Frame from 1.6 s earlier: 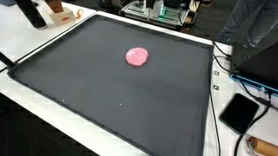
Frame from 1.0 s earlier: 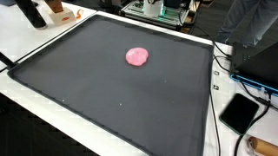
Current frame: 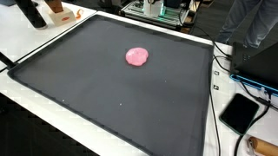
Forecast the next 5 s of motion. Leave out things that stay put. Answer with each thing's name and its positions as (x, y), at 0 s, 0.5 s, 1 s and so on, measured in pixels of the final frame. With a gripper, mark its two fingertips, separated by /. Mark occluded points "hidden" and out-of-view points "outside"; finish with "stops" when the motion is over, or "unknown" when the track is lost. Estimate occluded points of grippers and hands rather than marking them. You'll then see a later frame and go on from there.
thin wooden stick: (151, 3) (146, 19) (141, 34) (136, 42) (133, 49) (133, 52) (133, 53) (134, 51) (136, 44) (137, 37) (140, 30)
gripper: outside (145, 15)/(149, 16) (138, 29)/(141, 30) (132, 38)/(135, 39) (131, 46)/(134, 46) (131, 50)/(134, 50) (132, 51)/(134, 51) (132, 51)/(135, 51) (132, 49)/(135, 49) (133, 39)/(136, 39) (139, 17)/(142, 17)

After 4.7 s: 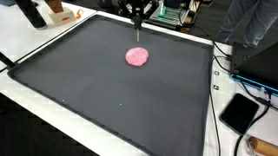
thin wooden stick: (138, 34) (142, 26) (146, 18) (149, 11) (142, 16) (135, 20) (129, 24) (127, 26) (125, 28) (125, 31) (123, 34)
gripper: (135, 29)/(139, 29) (142, 9)/(146, 10) (148, 3)/(151, 3) (146, 3)/(150, 4) (133, 7)/(136, 6) (126, 15)/(129, 14) (124, 21)/(126, 19) (121, 23)/(123, 21) (120, 26)/(122, 24) (119, 28)/(121, 27) (118, 31)/(120, 30)

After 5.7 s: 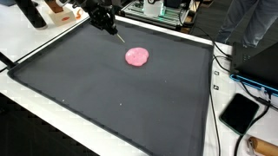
thin wooden stick: (119, 37) (119, 38) (125, 37) (132, 37) (138, 37) (141, 40) (143, 45) (143, 50) (144, 51) stops
gripper: (114, 34)/(116, 33) (113, 35)/(115, 34) (118, 33)/(121, 32) (129, 32)/(132, 32) (135, 32)/(139, 32) (141, 36)/(144, 37) (144, 42)/(147, 43) (145, 47)/(147, 48) (145, 51)/(147, 51) stops

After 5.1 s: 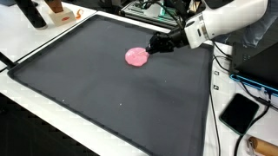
thin wooden stick: (142, 52) (141, 50) (139, 44) (142, 32) (144, 18) (146, 3) (146, 2) (147, 12) (147, 24) (146, 32) (145, 39)
gripper: (146, 51)/(148, 52) (143, 49)/(145, 50) (141, 41)/(143, 42) (141, 29)/(145, 30) (141, 12)/(145, 13) outside outside (144, 6)/(148, 5) (145, 20)/(148, 19) (143, 32)/(146, 32) (143, 37)/(145, 36)

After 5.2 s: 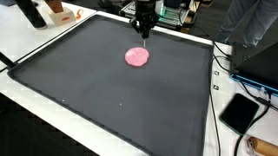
thin wooden stick: (144, 42) (143, 45) (142, 47) (143, 47) (143, 48) (142, 47) (141, 42) (140, 30) (141, 17) (144, 6) hidden
gripper: (143, 39)/(145, 38) (142, 43)/(144, 42) (142, 45)/(144, 44) (142, 45)/(144, 45) (142, 46)/(144, 45) (141, 45)/(143, 44) (140, 39)/(142, 39) (139, 26)/(141, 26) (138, 11)/(141, 11) (143, 2)/(146, 1) (142, 1)/(146, 1)

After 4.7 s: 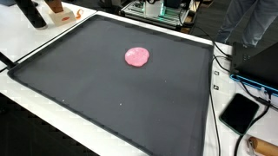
thin wooden stick: (145, 0) hidden hidden hidden (129, 22) (127, 27) (125, 33) (123, 38) (121, 40) (121, 39) (122, 36)
gripper: (143, 2)/(146, 1) (137, 0)/(141, 0) (124, 8)/(127, 6) (122, 15)/(124, 13) (123, 19)/(126, 16) (122, 26)/(123, 24) (120, 31)/(122, 29) (118, 36)/(119, 34) (116, 38)/(117, 36) (115, 37)/(117, 35) (117, 32)/(119, 30)

